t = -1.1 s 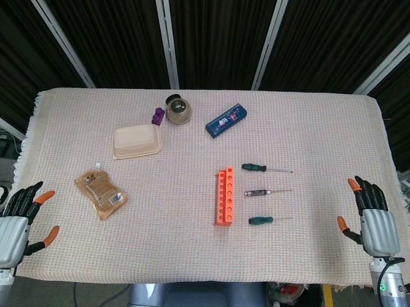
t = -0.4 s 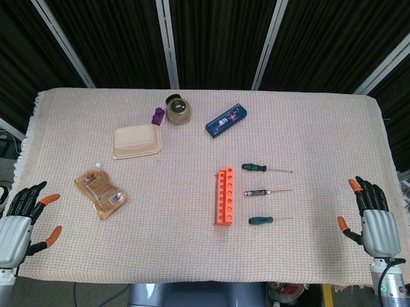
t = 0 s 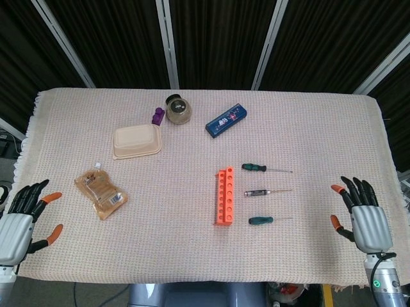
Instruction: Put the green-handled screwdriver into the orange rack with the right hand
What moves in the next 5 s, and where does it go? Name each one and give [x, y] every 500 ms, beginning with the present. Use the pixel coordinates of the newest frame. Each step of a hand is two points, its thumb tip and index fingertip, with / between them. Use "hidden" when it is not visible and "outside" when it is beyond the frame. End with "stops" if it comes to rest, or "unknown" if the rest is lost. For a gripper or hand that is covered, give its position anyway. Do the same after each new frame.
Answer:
left robot hand: [61, 224]/[61, 194] [59, 219]/[58, 188] [61, 218]/[61, 188] [64, 217]/[64, 187] stops
right robot hand: [332, 216]/[332, 186] [301, 203]/[294, 182] [272, 184]/[265, 165] [259, 177]/[252, 157] [252, 174]/[246, 159] [252, 171]/[248, 161] [253, 169]/[251, 162] [254, 171]/[251, 164] [255, 175]/[252, 168] [254, 174]/[250, 167] [252, 173]/[249, 164]

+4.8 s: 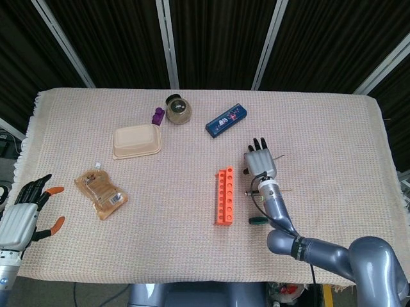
green and black handled screwdriver: [260, 166] [253, 168] [245, 173] [236, 178] [231, 180] [231, 182] [231, 185] [231, 188] stops
left robot hand: [63, 217]/[63, 188] [68, 218]/[69, 188] [72, 218]/[75, 189] [75, 218]/[77, 188] [73, 218]/[75, 188] stops
right robot hand: [253, 173]/[249, 165] [251, 174]/[249, 164] [247, 177]/[246, 165] [238, 181]/[237, 168] [233, 183]/[231, 170] [233, 185]/[231, 173] [232, 189]/[230, 178] [231, 192]/[230, 180] [231, 194]/[229, 183] [231, 196]/[229, 182] [231, 199]/[225, 173]

